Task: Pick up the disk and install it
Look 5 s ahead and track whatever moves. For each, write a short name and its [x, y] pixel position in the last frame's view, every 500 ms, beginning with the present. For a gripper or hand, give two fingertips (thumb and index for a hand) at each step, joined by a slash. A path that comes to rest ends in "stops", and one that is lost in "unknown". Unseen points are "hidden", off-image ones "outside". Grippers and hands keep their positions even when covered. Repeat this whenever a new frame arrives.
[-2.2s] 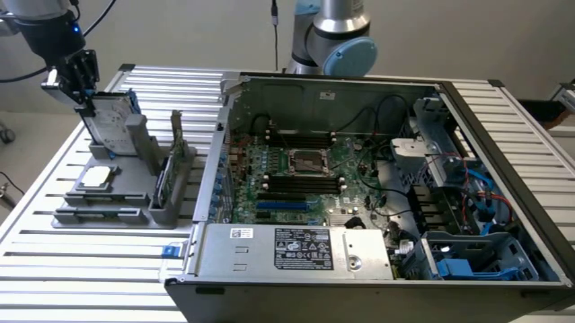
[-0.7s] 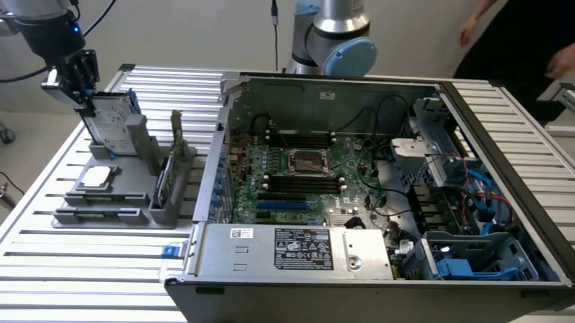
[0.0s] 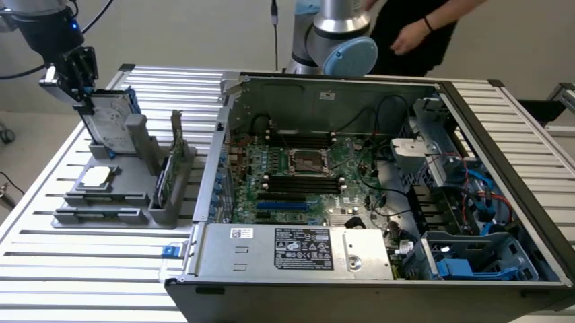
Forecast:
hard disk in blue caddy: [116, 122] [112, 116] [108, 109] [102, 100] [98, 89] [94, 78] [92, 67] [92, 54] [96, 43] [107, 39] [118, 35]
human hand on the right: [392, 47]/[396, 53] [266, 24]/[268, 32] [137, 14]/[138, 23] [2, 22]/[4, 31] outside outside outside outside outside outside outside
gripper: [95, 108]/[91, 116] [92, 103]/[88, 110] [89, 95]/[83, 102] [83, 85]/[78, 92] [78, 75]/[72, 82] [72, 63]/[66, 70] [68, 51]/[61, 58] [67, 38]/[60, 44] [71, 24]/[65, 30] [82, 17]/[75, 23] [94, 14]/[88, 20]

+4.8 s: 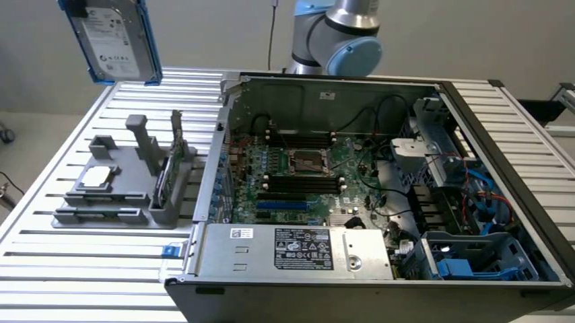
hard disk in blue caddy: [113, 36] [126, 35] [140, 33] [154, 32] [168, 32] [182, 31] [196, 30] [207, 32] [212, 35] [217, 38] [225, 41]
gripper: [89, 15]/[83, 21] [102, 12]/[96, 19] [116, 11]/[110, 17] [129, 10]/[124, 16] [143, 8]/[139, 14] [158, 7]/[154, 13] [173, 7]/[169, 13] [186, 7]/[183, 13] [189, 12]/[186, 18] [189, 17]/[186, 24] [201, 18]/[199, 25]

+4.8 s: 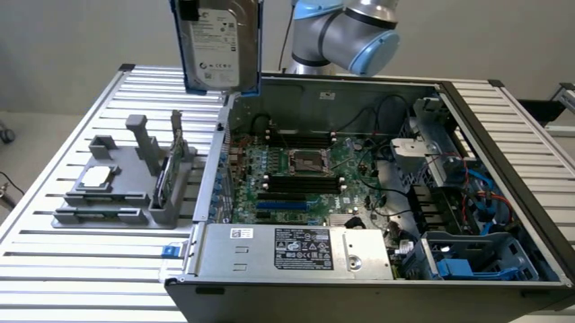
hard disk in blue caddy: [219, 40] [234, 41] [248, 42] [263, 44] [277, 45] [291, 47] [306, 49] [324, 53] [343, 56] [361, 60] [369, 66]
gripper: [196, 18]/[194, 25] [209, 19]/[207, 26] [224, 20]/[222, 27] [239, 21]/[238, 29] [253, 23]/[253, 31] [267, 25]/[268, 33] [283, 28]/[284, 36] [300, 31]/[302, 39] [318, 36]/[321, 44] [336, 40]/[340, 49] [346, 45]/[350, 54]

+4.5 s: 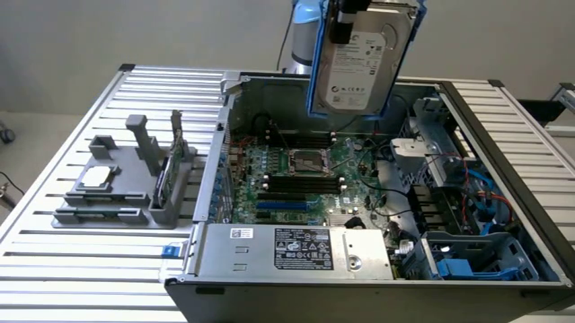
hard disk in blue caddy: [361, 60] [369, 66] [377, 71] [385, 76] [394, 81] [402, 84] [411, 87] [420, 91] [435, 96] [451, 101] [468, 106]
gripper: [336, 40]/[340, 49] [346, 45]/[350, 54] [352, 51]/[356, 60] [356, 57]/[361, 67] [363, 60]/[368, 71] [371, 63]/[377, 74] [379, 66]/[385, 78] [387, 69]/[394, 82] [401, 74]/[409, 87] [417, 79]/[426, 92] [435, 83]/[445, 97]

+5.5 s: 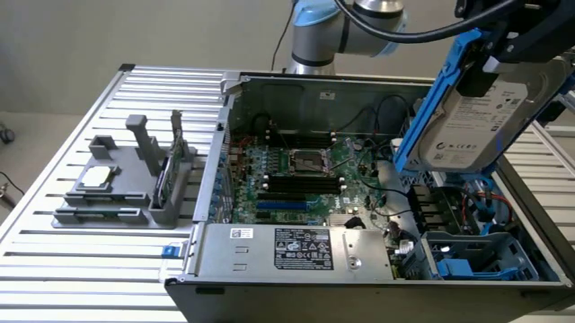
hard disk in blue caddy: [485, 110] [500, 117] [514, 123] [526, 129] [536, 133] [539, 136] [541, 138] [544, 140] [551, 145] [556, 158] [555, 170]
gripper: [455, 87]/[467, 102] [472, 94]/[485, 109] [490, 99]/[504, 115] [504, 104]/[519, 121] [513, 107]/[528, 125] [518, 110]/[534, 127] [520, 111]/[536, 128] [522, 113]/[538, 131] [529, 117]/[545, 136] [537, 129]/[554, 149] [534, 139]/[551, 159]

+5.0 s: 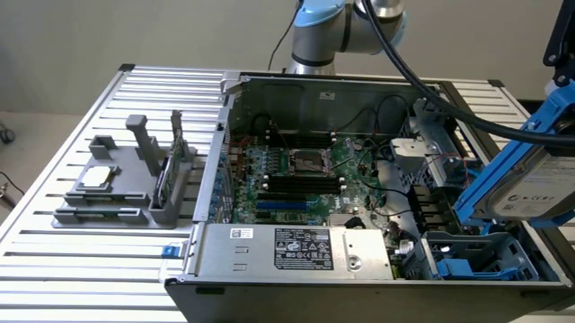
hard disk in blue caddy: [555, 170] [544, 178] [535, 185] [526, 191] [523, 194] [520, 196] [520, 196] [520, 196] [520, 196] [519, 198] [513, 203]
gripper: [534, 139]/[551, 159] [525, 147]/[540, 167] [518, 155]/[533, 175] [511, 162]/[525, 181] [506, 167]/[519, 187] [506, 167]/[519, 187] [506, 167]/[519, 187] [506, 167]/[519, 187] [506, 167]/[519, 187] [505, 168]/[518, 188] [500, 174]/[512, 194]

